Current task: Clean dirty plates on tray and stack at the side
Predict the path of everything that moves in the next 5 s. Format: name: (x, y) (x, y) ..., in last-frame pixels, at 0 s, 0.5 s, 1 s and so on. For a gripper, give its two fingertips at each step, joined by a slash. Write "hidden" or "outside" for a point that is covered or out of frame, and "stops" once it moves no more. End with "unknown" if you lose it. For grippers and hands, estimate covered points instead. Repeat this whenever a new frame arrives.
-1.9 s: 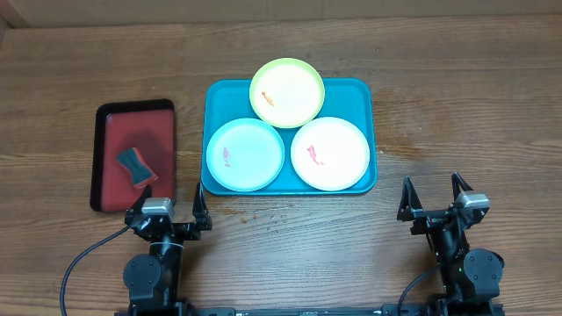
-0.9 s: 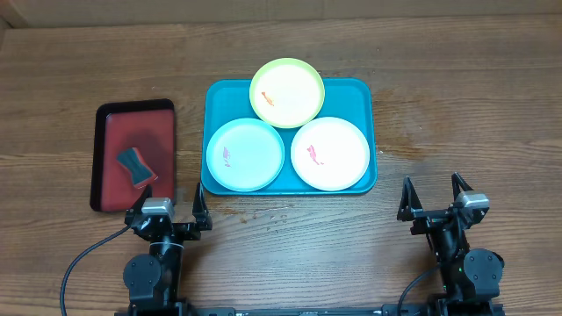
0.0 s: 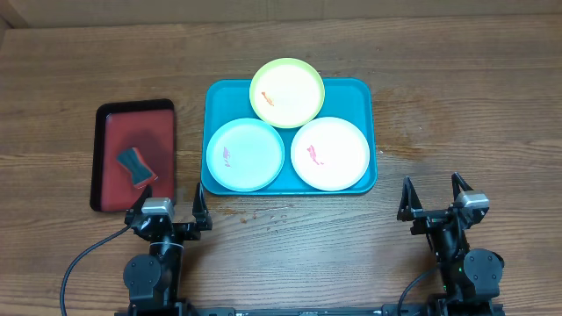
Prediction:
robot's left gripper: (151, 189)/(197, 186) (151, 189)/(197, 186) (151, 189)/(197, 186) (151, 189)/(197, 186) (151, 189)/(197, 186) (147, 185)/(194, 183) (120, 180)/(179, 183) (106, 157)/(166, 155) (121, 128)/(176, 126) (76, 131)/(132, 114) (64, 149)/(111, 120)

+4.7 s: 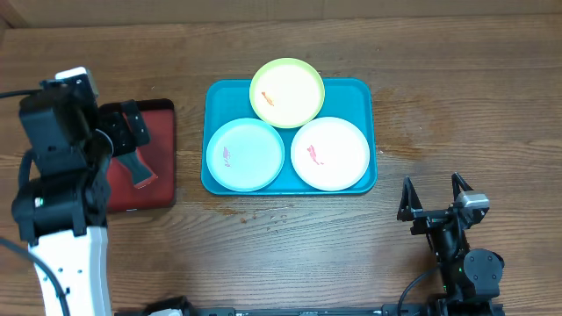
robot's left gripper: (75, 132)/(131, 115) (58, 154)/(99, 119) (83, 149)/(119, 118) (104, 163)/(138, 136) (117, 169)/(146, 147) (134, 161)/(135, 160) (119, 186)/(152, 162) (135, 181)/(140, 177) (121, 191)/(154, 166) (133, 161)/(133, 161) (126, 190)/(152, 173)

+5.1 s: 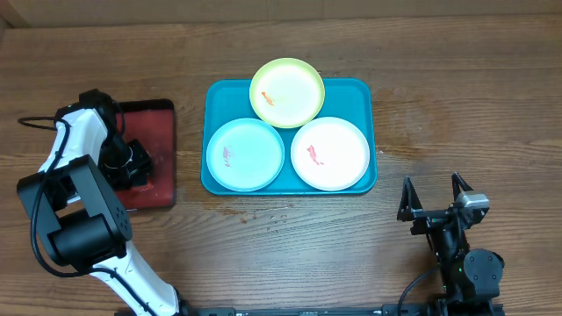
red and dark green sponge: (135, 172) (134, 171) (133, 173) (134, 174) (134, 176) (134, 176) (135, 171) (116, 137) (115, 129) (125, 139) (132, 141)
robot's left gripper: (131, 187)/(146, 177) (120, 185)/(153, 164) (131, 169)/(138, 165) (123, 184)/(150, 169) (127, 179)/(144, 170) (129, 177)/(143, 170) (139, 177)/(139, 177) (110, 131)/(111, 131) (132, 153)/(132, 153) (114, 129)/(115, 128) (133, 143)/(134, 143)

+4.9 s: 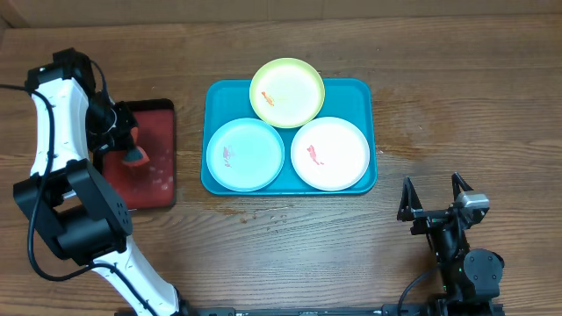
red and dark green sponge: (133, 147) (129, 120) (128, 111) (128, 111) (128, 112) (131, 112) (155, 112) (197, 120) (218, 125) (227, 133) (232, 140)
robot's left gripper: (132, 146)/(132, 146) (125, 110)/(125, 110) (127, 113)/(128, 113) (128, 114)/(128, 114) (128, 114)/(128, 114) (128, 114)/(129, 114) (157, 111)/(157, 110) (201, 120)/(201, 120) (214, 122)/(214, 122) (221, 125)/(222, 125) (241, 146)/(242, 146)
robot's right gripper: (406, 178)/(452, 174) (404, 192)/(445, 165) (426, 153)/(483, 129) (346, 98)/(370, 85) (300, 95)/(341, 91) (249, 98)/(286, 90) (256, 103)/(277, 99) (269, 128)/(290, 126) (264, 143)/(282, 140) (274, 145)/(279, 144) (274, 144)/(278, 143)

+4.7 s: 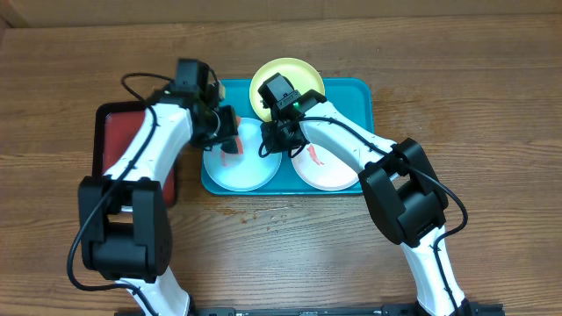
red and dark green sponge: (231, 136) (233, 143) (235, 150) (232, 149) (225, 144) (231, 142) (235, 148) (226, 156) (244, 161) (219, 157) (190, 134)
robot's left gripper: (233, 135)/(233, 135) (229, 149)/(243, 145) (229, 151)/(240, 147) (230, 152)/(230, 152) (215, 151)/(215, 151) (232, 134)/(233, 134) (241, 144)/(241, 144) (208, 140)/(209, 140) (247, 159)/(247, 159) (211, 160)/(211, 160) (188, 123)/(188, 123)

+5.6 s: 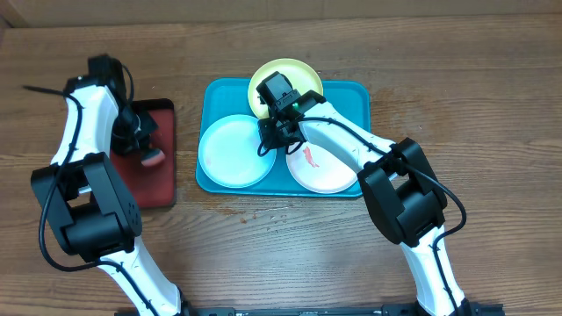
light blue plate: (237, 151) (241, 133) (245, 116) (249, 98) (239, 108) (288, 98) (395, 82) (424, 101) (411, 113) stops
robot's left gripper: (144, 147)/(144, 147) (135, 153)/(142, 147) (111, 156)/(145, 130) (111, 155)/(145, 129) (111, 155)/(145, 129) (111, 156)/(145, 130) (111, 155)/(145, 129) (111, 155)/(145, 129) (111, 154)/(145, 128) (116, 152)/(148, 125) (116, 151)/(148, 125)
robot's right gripper: (273, 138)/(273, 138) (279, 131)/(279, 131) (294, 83)/(294, 83) (268, 76)/(268, 76) (268, 75)/(268, 75) (332, 71)/(332, 71) (452, 80)/(452, 80) (457, 114)/(457, 115) (445, 66)/(483, 84) (349, 31)/(381, 32) (311, 75)/(334, 68)

